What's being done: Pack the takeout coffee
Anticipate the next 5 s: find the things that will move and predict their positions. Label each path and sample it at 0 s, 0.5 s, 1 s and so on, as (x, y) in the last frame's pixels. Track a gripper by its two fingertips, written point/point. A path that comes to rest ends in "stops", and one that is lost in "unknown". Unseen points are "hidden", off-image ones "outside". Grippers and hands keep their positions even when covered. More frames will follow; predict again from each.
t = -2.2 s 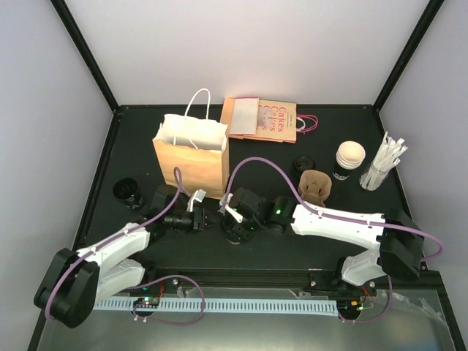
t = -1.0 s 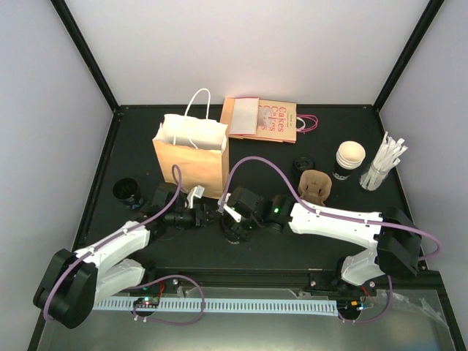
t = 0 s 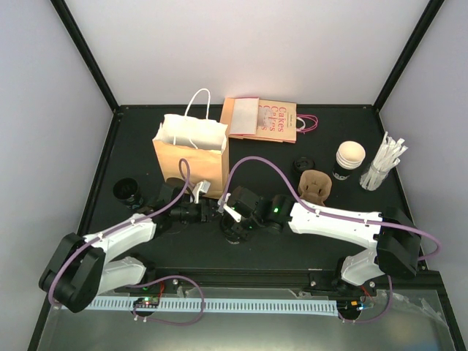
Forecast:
brown paper bag with white handles: (192, 157) (192, 157) (193, 157) (195, 158) (199, 160) (202, 162) (208, 166) (219, 172) (228, 186) (219, 209) (237, 237)
black lidded coffee cup: (234, 230) (237, 227) (247, 200) (233, 136) (229, 142) (225, 148) (225, 155) (234, 163) (236, 190) (235, 212) (246, 226)
black lidded coffee cup: hidden hidden hidden hidden hidden hidden hidden (213, 171) (221, 182) (208, 206) hidden
robot's left gripper: (221, 215)/(227, 214) (209, 204)/(217, 204) (175, 166)/(188, 168) (153, 133)/(170, 133) (140, 128)/(159, 126) (146, 131)/(164, 128) (142, 134)/(158, 128) (159, 151)/(172, 144) (163, 145)/(176, 140) (168, 135)/(181, 133) (175, 140)/(188, 144)
robot's right gripper: (229, 234)/(239, 216) (233, 228)/(246, 211) (242, 200)/(258, 184) (227, 133)/(249, 118) (205, 130)/(224, 114) (213, 152)/(228, 135) (222, 157)/(238, 141) (232, 168)/(248, 151) (234, 195)/(247, 178) (235, 219)/(245, 198) (244, 231)/(253, 211)

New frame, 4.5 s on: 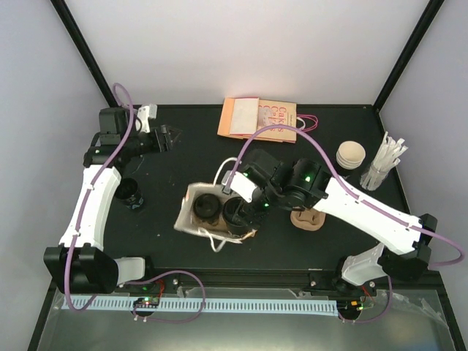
brown paper bag with white handles: (218, 211) (239, 239) (237, 242) (231, 238) (224, 234) (224, 234) (224, 231) (227, 222) (236, 209) (242, 210) (248, 213)
black lidded coffee cup: (235, 214) (247, 227) (243, 227) (235, 224) (228, 221) (227, 221) (229, 221) (236, 219) (241, 209) (248, 209) (255, 208)
black lidded coffee cup: (207, 208) hidden hidden hidden (216, 243) (216, 243) (213, 241) (212, 233) (217, 204) (223, 205) (226, 207)
robot's left gripper: (168, 135)/(181, 133) (177, 142)/(190, 146) (189, 163)/(202, 171) (191, 180)/(205, 189) (203, 203)/(217, 215) (209, 213)/(220, 224) (212, 213)/(214, 216) (211, 206)/(211, 206) (220, 179)/(220, 179) (224, 190)/(224, 190) (229, 200)/(230, 200)
robot's right gripper: (235, 221)/(245, 200) (244, 230)/(254, 210) (240, 235)/(250, 214) (227, 233)/(238, 213) (225, 233)/(236, 213) (225, 232)/(236, 212) (226, 231)/(238, 212) (235, 228)/(247, 208) (238, 218)/(252, 200) (236, 227)/(251, 209) (247, 222)/(264, 207)

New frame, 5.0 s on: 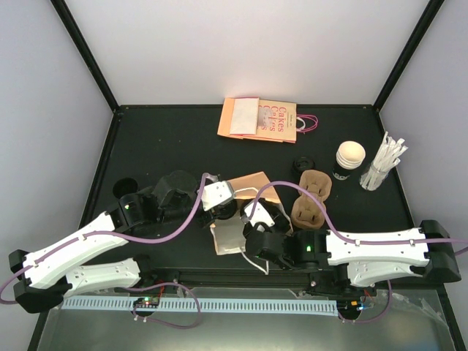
brown paper bag with white handles: (249, 213) (253, 213) (255, 213) (255, 215) (254, 217) (254, 219) stops
black lidded coffee cup: (256, 208) (262, 206) (262, 207) (262, 208) (262, 211) (263, 212) (264, 213) stops
black lidded coffee cup: (227, 207) (229, 210) (230, 211) (230, 212) (230, 213) (231, 214) (233, 216) (235, 217) stops
robot's left gripper: (230, 200)/(230, 200) (233, 205)/(234, 206) (237, 207)/(237, 207) (236, 206)/(236, 206) (235, 206)/(235, 207) (235, 206)/(236, 208) (221, 171)/(236, 192) (199, 151)/(222, 155) (209, 147)/(230, 148) (212, 149)/(233, 149) (218, 153)/(236, 152)
robot's right gripper: (247, 221)/(265, 207) (249, 214)/(269, 204) (244, 212)/(265, 203) (243, 220)/(262, 210) (244, 226)/(262, 214) (248, 223)/(267, 214) (249, 223)/(268, 214) (251, 223)/(270, 214) stops

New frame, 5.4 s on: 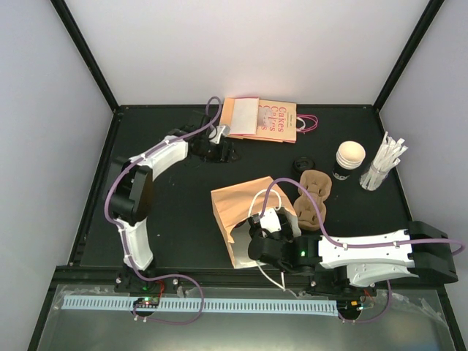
brown paper bag with white handles: (254, 221) (254, 221) (255, 220) (257, 216) (259, 214) (262, 212) (261, 212) (260, 211) (260, 210) (263, 210) (265, 209)
black lidded coffee cup: (268, 214) (268, 214) (268, 213) (268, 210) (269, 209) (269, 206) (267, 205) (266, 205) (265, 204) (272, 203) (276, 201)
black lidded coffee cup: (238, 218) (238, 218) (238, 217) (239, 213) (240, 211) (243, 208) (242, 207) (240, 206) (240, 206) (245, 205) (246, 204)
robot's left gripper: (226, 159)/(241, 159) (234, 166)/(247, 165) (237, 169)/(250, 168) (244, 169)/(256, 169) (248, 169)/(259, 169) (252, 169)/(263, 169) (252, 171)/(262, 171) (246, 175)/(256, 174) (247, 175)/(258, 175) stops
robot's right gripper: (253, 223)/(272, 214) (253, 223)/(272, 214) (254, 222)/(273, 213) (254, 219)/(274, 211) (256, 219)/(276, 210) (258, 217)/(277, 208) (251, 220)/(269, 210) (254, 218)/(273, 209) (258, 216)/(276, 207) (262, 213)/(281, 204) (263, 204)/(283, 197)

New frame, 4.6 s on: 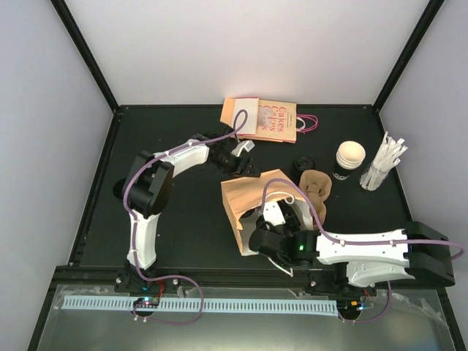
black lidded coffee cup: (246, 205) (246, 204) (247, 204) (248, 205) (248, 204) (247, 202) (247, 201) (247, 201) (247, 200) (245, 198) (244, 196)
robot's left gripper: (250, 176)/(259, 176) (250, 176)/(260, 177) (250, 174)/(262, 174) (257, 162)/(269, 163) (264, 166)/(274, 166) (271, 169)/(280, 169) (273, 170)/(281, 170) (274, 171)/(281, 171) stops
robot's right gripper: (264, 212)/(283, 203) (263, 202)/(283, 196) (263, 205)/(283, 199) (263, 206)/(284, 200) (263, 206)/(283, 200) (264, 204)/(284, 199) (265, 202)/(285, 198) stops

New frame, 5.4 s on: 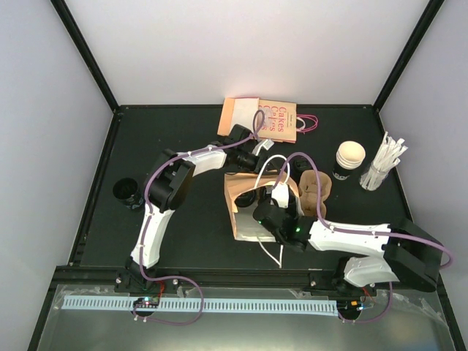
brown paper bag with white handles: (263, 205) (262, 203) (261, 200) (260, 199) (255, 187) (252, 182) stops
black lidded coffee cup: (276, 193) (276, 192) (275, 190) (274, 192) (265, 189) (261, 183) stops
robot's left gripper: (274, 174)/(280, 174) (274, 173)/(280, 174) (273, 172)/(279, 173) (270, 175)/(278, 176) (252, 166)/(263, 165) (222, 169)/(237, 167) (209, 166)/(227, 166) (205, 160)/(224, 162) (210, 146)/(225, 156) (220, 146)/(235, 156) (224, 150)/(231, 154)
robot's right gripper: (264, 198)/(283, 196) (263, 191)/(282, 190) (262, 190)/(282, 189) (263, 196)/(282, 192) (258, 196)/(277, 189) (256, 187)/(273, 178) (252, 180)/(268, 171) stops

